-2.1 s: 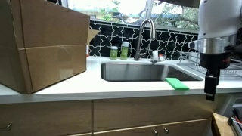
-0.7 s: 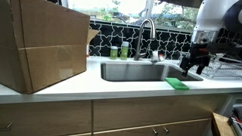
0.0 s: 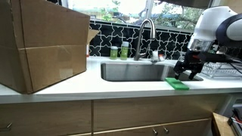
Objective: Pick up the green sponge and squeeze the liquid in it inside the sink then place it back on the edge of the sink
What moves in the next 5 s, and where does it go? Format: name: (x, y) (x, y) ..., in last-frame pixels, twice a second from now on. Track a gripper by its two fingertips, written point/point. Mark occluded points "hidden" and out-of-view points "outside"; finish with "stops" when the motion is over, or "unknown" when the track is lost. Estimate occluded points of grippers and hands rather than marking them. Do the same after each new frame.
green sponge: (177, 84) (177, 84) (177, 84) (177, 84) (177, 84) (177, 84) (177, 84) (178, 84) (178, 84) (179, 82) (180, 78)
gripper: (189, 79)/(176, 79) (186, 83)/(173, 83) (182, 83)/(170, 83) (181, 84)/(169, 84) (182, 85)/(169, 85) (181, 85)/(170, 85) (181, 85)/(170, 85) (181, 85)/(170, 85) (182, 85)/(171, 85) (183, 84)/(173, 83) (184, 82)/(174, 81)

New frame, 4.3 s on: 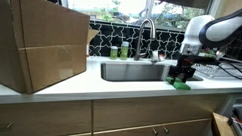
green sponge: (178, 83) (180, 80) (181, 76) (182, 72) (183, 62) (183, 53) (183, 44) (184, 39) (184, 35) (184, 32) (183, 31)
gripper: (182, 84)/(172, 84) (183, 83)/(174, 83) (184, 79)/(176, 79) (185, 72)/(177, 71) (186, 63)/(178, 62) (187, 54)/(178, 53) (187, 46)/(179, 44) (187, 40)/(179, 38) (187, 36)/(179, 34) (187, 34)/(179, 31) (186, 33)/(179, 30)

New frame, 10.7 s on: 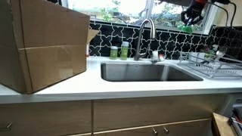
green sponge: (185, 29) (183, 35) (180, 51) (178, 72) (176, 81) (175, 81) (175, 82) (176, 83) stops
gripper: (185, 31)/(184, 30) (184, 34)/(183, 34) (179, 55)/(177, 54) (177, 75)/(176, 75) (175, 83)/(174, 83) (175, 83)/(173, 83) (177, 84)/(171, 83) (183, 85)/(170, 83) (184, 80)/(171, 77) (194, 58)/(180, 54) (207, 45)/(192, 41)

